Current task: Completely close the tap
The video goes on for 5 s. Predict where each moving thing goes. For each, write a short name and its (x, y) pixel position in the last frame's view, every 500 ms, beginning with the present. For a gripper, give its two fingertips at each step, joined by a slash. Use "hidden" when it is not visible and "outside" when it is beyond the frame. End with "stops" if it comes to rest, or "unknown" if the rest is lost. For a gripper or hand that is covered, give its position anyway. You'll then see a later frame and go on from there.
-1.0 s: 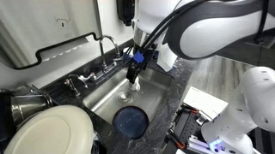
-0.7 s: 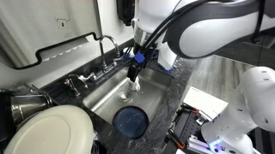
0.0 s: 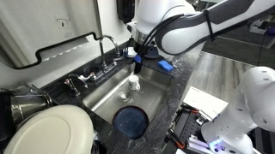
gripper: (138, 60)/(136, 72) (134, 47)/(136, 58) (133, 48)/(135, 59) (134, 49)/(137, 59) (126, 54)/(128, 58) (126, 53)/(126, 53) (126, 52)/(126, 52) (125, 52)/(125, 52) (124, 52)/(124, 52) (122, 54)/(122, 54) (122, 54)/(122, 54)

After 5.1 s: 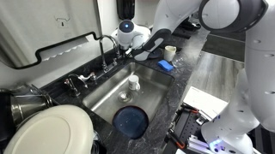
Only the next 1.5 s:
gripper: (122, 54)/(122, 54) (132, 51)/(132, 51) (141, 52)/(141, 52) (146, 43)/(146, 43)

